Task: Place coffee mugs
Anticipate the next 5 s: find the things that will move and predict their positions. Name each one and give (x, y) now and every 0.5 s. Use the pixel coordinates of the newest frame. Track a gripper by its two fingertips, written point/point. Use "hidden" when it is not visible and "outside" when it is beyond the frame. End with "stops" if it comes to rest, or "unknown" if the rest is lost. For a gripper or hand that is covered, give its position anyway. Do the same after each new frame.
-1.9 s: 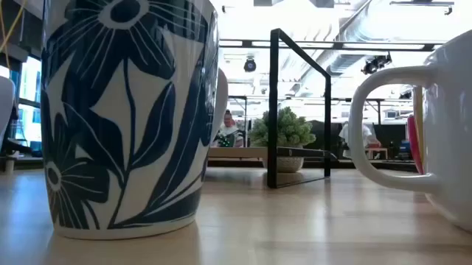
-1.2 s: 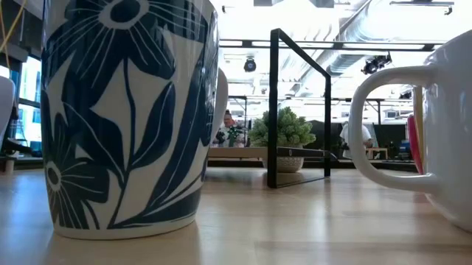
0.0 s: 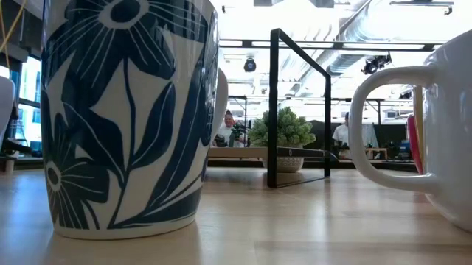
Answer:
robot's left gripper: outside outside outside outside outside outside outside outside (174, 11)/outside (163, 25)/(165, 8) (120, 71)/(121, 66)
robot's right gripper: outside outside outside outside outside outside outside outside outside (331, 2)/(331, 6) (339, 14)/(340, 19)

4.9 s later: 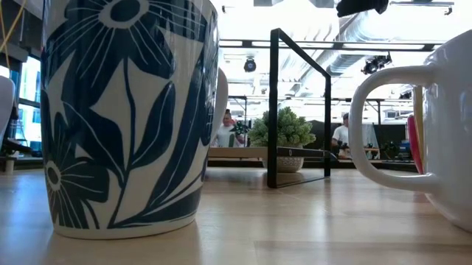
robot's left gripper: (124, 62)/(125, 54) (126, 95)/(126, 93) (130, 108)/(131, 110) (132, 113)/(138, 116) (129, 114)/(132, 116) (123, 118)/(122, 120) (122, 119)/(121, 120) (122, 118)/(122, 118) (129, 108)/(129, 108) (136, 89)/(136, 89) (138, 97)/(138, 97)
robot's right gripper: (337, 12)/(338, 16) (343, 18)/(344, 23) (345, 16)/(345, 21) stops

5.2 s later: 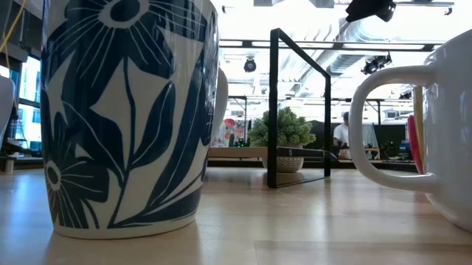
robot's left gripper: (138, 98)/(138, 98) (132, 104)/(132, 104) (130, 108)/(131, 109) (130, 108)/(131, 108) (132, 105)/(135, 107) (148, 76)/(151, 77) (133, 15)/(137, 7) (136, 1)/outside outside outside outside
robot's right gripper: (347, 14)/(347, 20) (347, 13)/(347, 20) (347, 13)/(347, 20) (347, 13)/(347, 20) (347, 13)/(347, 20) (349, 19)/(348, 25) (339, 10)/(338, 16) outside (352, 1)/(347, 8) (345, 15)/(345, 19) (386, 12)/(384, 17)

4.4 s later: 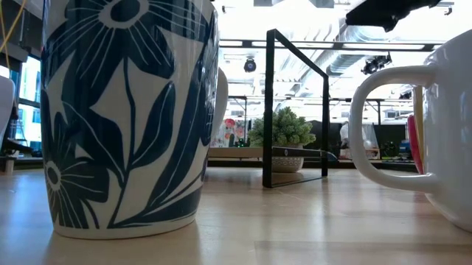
red and white striped mug: (433, 145) (433, 145) (433, 145) (433, 145) (433, 145) (433, 145) (433, 145) (434, 145) (430, 145) (418, 145) (409, 126)
robot's left gripper: outside outside outside outside (175, 1)/outside (167, 3)/outside (167, 3)/outside (167, 4)/outside (165, 6)/outside (160, 13)/outside (153, 21)/(154, 0)
robot's right gripper: (345, 16)/(345, 20) (377, 12)/(375, 16) (416, 46)/(412, 50) (425, 102)/(420, 103) (422, 108)/(418, 109) (418, 111)/(417, 111) (426, 123)/(424, 123) (425, 129)/(423, 129) (415, 141)/(414, 139) (413, 143)/(413, 143) (408, 115)/(408, 115)

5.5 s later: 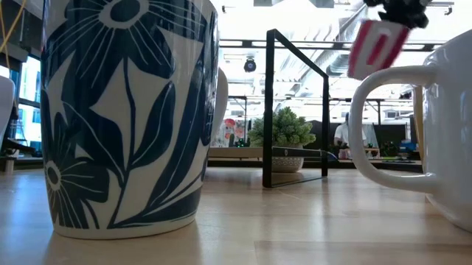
red and white striped mug: (378, 51) (321, 27) (278, 23) (247, 35) (234, 57) (240, 71) (247, 97) (252, 99) (251, 101) (248, 103) (248, 104)
robot's left gripper: (128, 37)/(122, 20) (104, 51)/(94, 38) (85, 49)/(76, 40) (75, 9)/outside stops
robot's right gripper: (375, 52)/(375, 52) (320, 34)/(320, 34) (279, 31)/(279, 31) (255, 47)/(255, 47) (245, 71)/(245, 71) (255, 84)/(255, 84) (258, 104)/(258, 104) (262, 104)/(262, 104) (263, 110)/(263, 110) (259, 109)/(262, 110) (257, 103)/(265, 106)

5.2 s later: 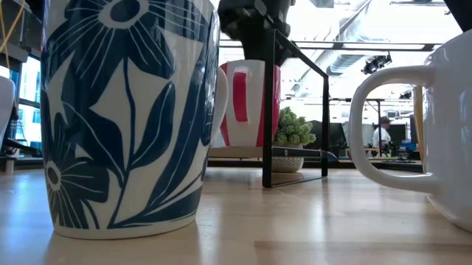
tapered white mug: (0, 133) (0, 133) (0, 133) (0, 133) (0, 133) (0, 133) (0, 133) (0, 133) (0, 132) (0, 132) (15, 131)
robot's left gripper: (75, 8)/outside (74, 8)/outside (74, 5)/outside outside (52, 39)/(53, 15) outside outside outside outside (6, 130)/(2, 129) (35, 127)/(34, 127)
robot's right gripper: (252, 84)/(260, 88) outside outside outside outside (391, 2)/(385, 13) (393, 1)/(386, 13) outside/(395, 11) (406, 5)/(395, 17) stops

